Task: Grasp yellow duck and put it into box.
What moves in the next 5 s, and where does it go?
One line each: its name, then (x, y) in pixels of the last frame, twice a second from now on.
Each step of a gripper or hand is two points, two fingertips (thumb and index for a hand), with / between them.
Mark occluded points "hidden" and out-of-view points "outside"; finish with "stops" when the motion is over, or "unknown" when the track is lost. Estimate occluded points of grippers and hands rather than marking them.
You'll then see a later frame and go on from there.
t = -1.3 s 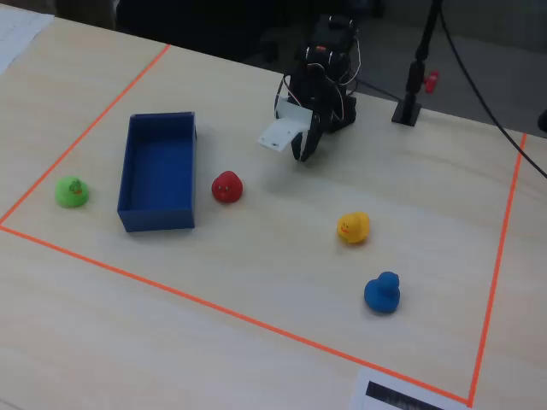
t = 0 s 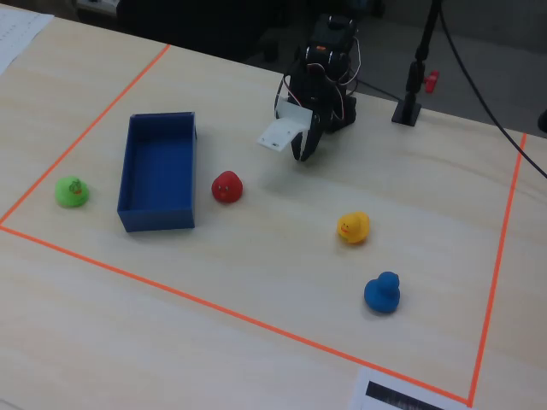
yellow rubber duck: (353, 227) (353, 227) (353, 227) (353, 227) (353, 227) (353, 227) (353, 227) (353, 227) (333, 214) (268, 178) (123, 103)
gripper: (299, 162)/(299, 162) (299, 162)/(299, 162) (299, 162)/(299, 162) (289, 129)/(327, 138) (319, 153)/(362, 167) (338, 182)/(380, 202) (335, 206)/(373, 227) (333, 216)/(364, 235) (339, 225)/(351, 233) (258, 184)/(262, 187) (112, 99)/(113, 102)

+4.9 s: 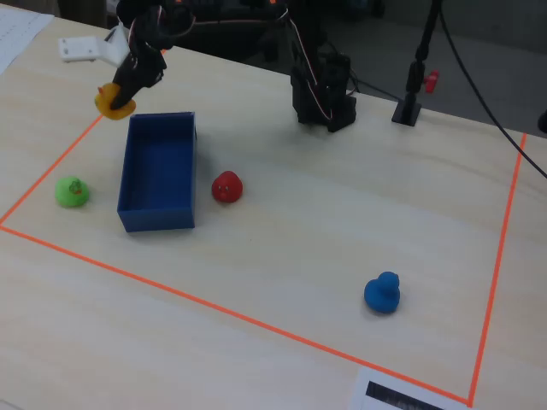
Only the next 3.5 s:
yellow rubber duck: (115, 102) (156, 107) (171, 120) (162, 134) (156, 138) (156, 138) (155, 138) (151, 138)
human hand: outside outside outside outside outside outside (142, 77)/(153, 96) (145, 133)/(153, 153)
gripper: (109, 104)/(110, 107) (152, 101)/(153, 104) (165, 118)/(166, 122) (161, 122)/(167, 142) (267, 138)/(267, 138) (291, 145)/(291, 145) (293, 158)/(299, 160) (293, 158)/(299, 160)

